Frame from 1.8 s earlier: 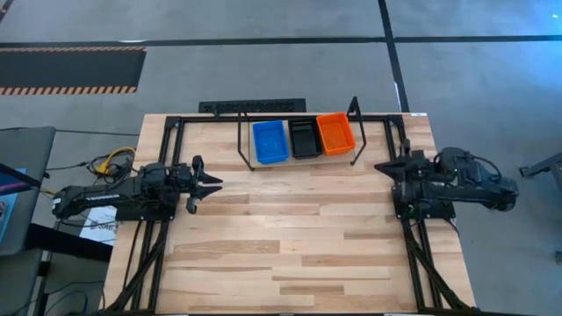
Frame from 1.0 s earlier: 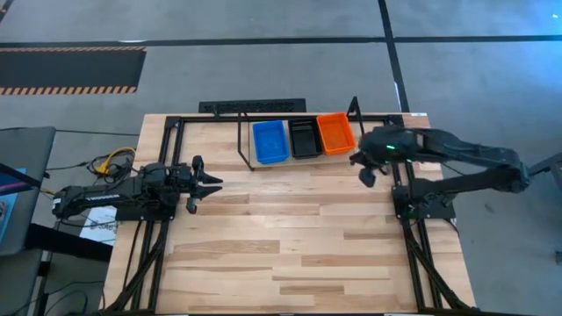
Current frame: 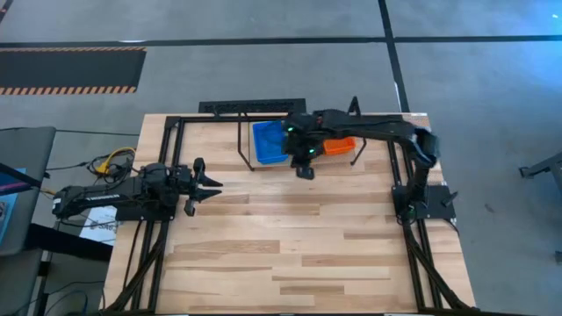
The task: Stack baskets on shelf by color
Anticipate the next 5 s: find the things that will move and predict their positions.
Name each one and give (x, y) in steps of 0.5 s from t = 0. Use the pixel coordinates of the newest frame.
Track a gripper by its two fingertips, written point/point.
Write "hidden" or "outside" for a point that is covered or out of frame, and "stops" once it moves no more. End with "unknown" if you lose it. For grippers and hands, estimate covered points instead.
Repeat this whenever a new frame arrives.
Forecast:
robot's right gripper: (292, 167)/(292, 166) (279, 178)/(279, 176) (273, 165)/(272, 164) (270, 160)/(270, 158) (265, 155)/(264, 154) (282, 148)/(282, 147) (276, 157)/(276, 155) (270, 154)/(269, 152) (302, 151)/(301, 149) (302, 159)/(302, 158) (299, 155)/(298, 153)

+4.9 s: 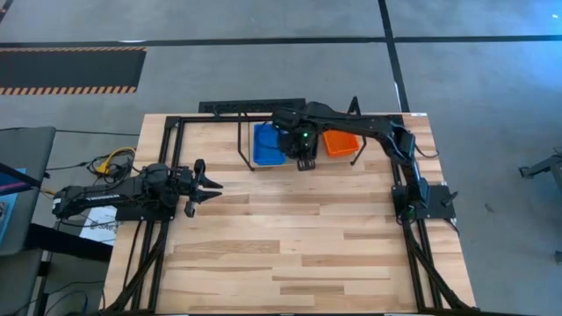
robot's right gripper: (298, 157)/(298, 155) (301, 152)/(300, 151) (302, 159)/(301, 157) (308, 159)/(308, 158) (303, 172)/(302, 171) (303, 185)/(303, 184) (302, 175)/(301, 173) (299, 167)/(299, 166) (311, 146)/(311, 144) (332, 148)/(332, 146) (329, 151)/(329, 150)

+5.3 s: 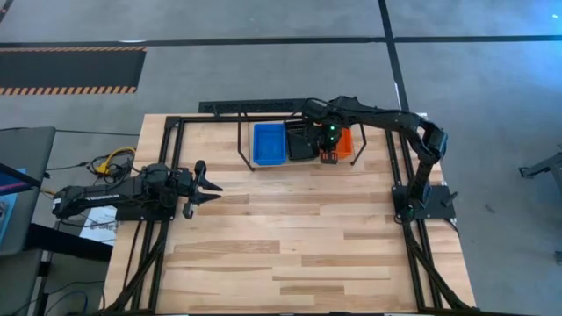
robot's right gripper: (323, 151)/(323, 149) (327, 158)/(327, 157) (329, 146)/(329, 145) (322, 132)/(322, 131) (325, 127)/(325, 126) (325, 128)/(325, 127) (327, 128)/(327, 127) (328, 148)/(328, 146) (337, 154)/(337, 153) (341, 158)/(341, 157) (345, 155)/(345, 153)

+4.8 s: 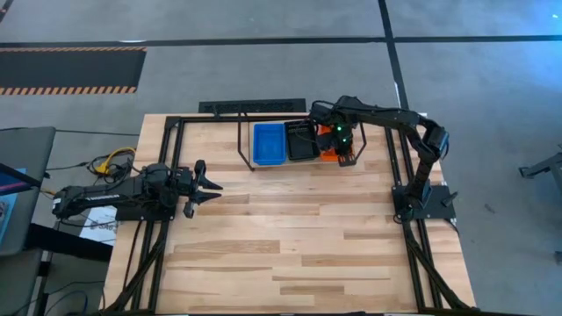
robot's right gripper: (343, 157)/(343, 156) (331, 143)/(331, 141) (320, 134)/(320, 133) (320, 134)/(319, 132) (322, 150)/(322, 148) (322, 176)/(322, 175) (332, 167)/(332, 166) (329, 163)/(329, 161) (323, 168)/(323, 166) (350, 165)/(349, 163) (372, 174)/(372, 172)

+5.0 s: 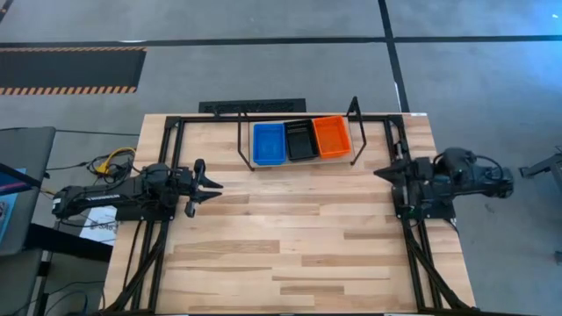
robot's left gripper: (223, 188)/(222, 194) (223, 187)/(223, 192) (224, 187)/(223, 192) (224, 186)/(223, 191) (224, 181)/(224, 186) (224, 181)/(224, 185) (224, 181)/(224, 185) (224, 181)/(224, 185) (224, 179)/(224, 184) (224, 181)/(224, 182) (224, 178)/(224, 178)
robot's right gripper: (372, 174)/(372, 172) (367, 175)/(367, 174) (355, 179)/(355, 178) (351, 180)/(351, 178) stops

